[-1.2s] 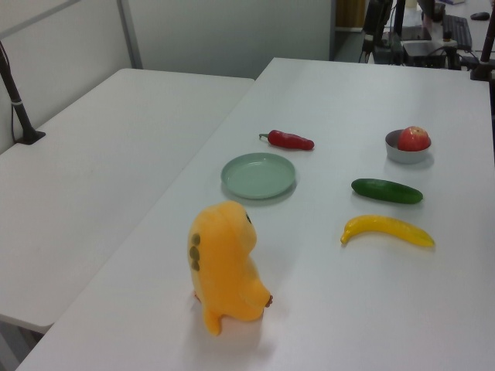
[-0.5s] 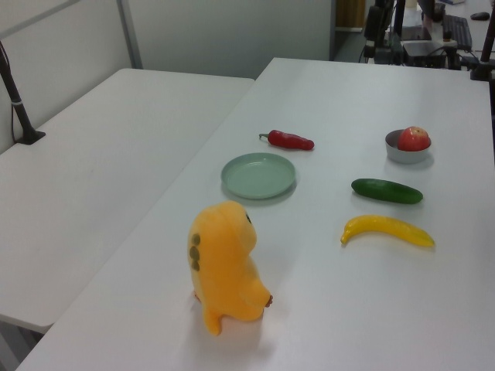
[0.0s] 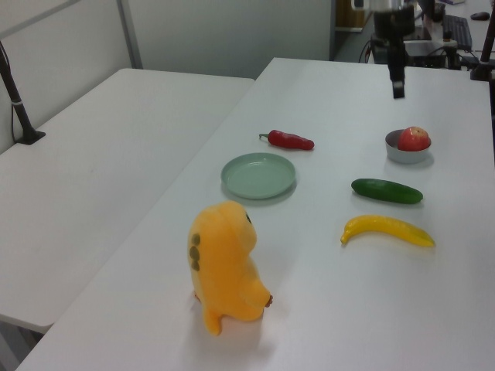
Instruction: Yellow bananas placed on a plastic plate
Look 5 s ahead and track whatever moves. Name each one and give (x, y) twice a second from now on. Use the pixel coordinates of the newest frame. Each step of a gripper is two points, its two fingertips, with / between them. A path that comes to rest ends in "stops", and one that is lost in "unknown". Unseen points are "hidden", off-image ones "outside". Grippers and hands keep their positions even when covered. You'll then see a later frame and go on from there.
yellow banana: (387, 229) (387, 229) (387, 229) (387, 229) (387, 229) (387, 229) (387, 229) (386, 228) (385, 225) (371, 213) (332, 180)
gripper: (399, 87)/(399, 99) (413, 135)/(419, 151) (390, 160)/(394, 178) (368, 176)/(368, 195) (366, 197)/(369, 217) (363, 201)/(367, 223) (362, 205)/(367, 226) (363, 210)/(367, 226) (364, 215)/(366, 224) (353, 206)/(355, 214) (321, 163)/(321, 170)

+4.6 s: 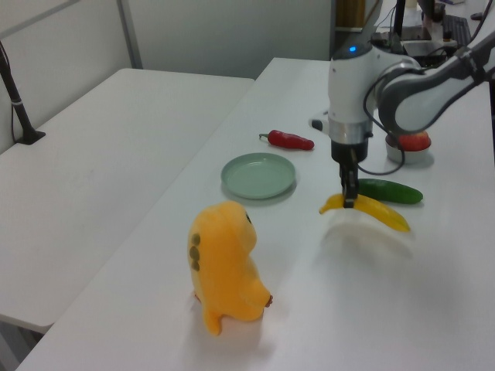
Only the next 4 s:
yellow banana: (367, 209) (321, 171) (283, 147) (266, 150) (262, 162) (259, 169) stops
gripper: (347, 199)/(349, 207) (312, 149)/(312, 156) (268, 133)/(266, 138) (259, 135)/(256, 141) (259, 139)/(254, 147) (262, 131)/(253, 146) (273, 92)/(263, 107) (352, 46)/(338, 59) (387, 45)/(373, 55)

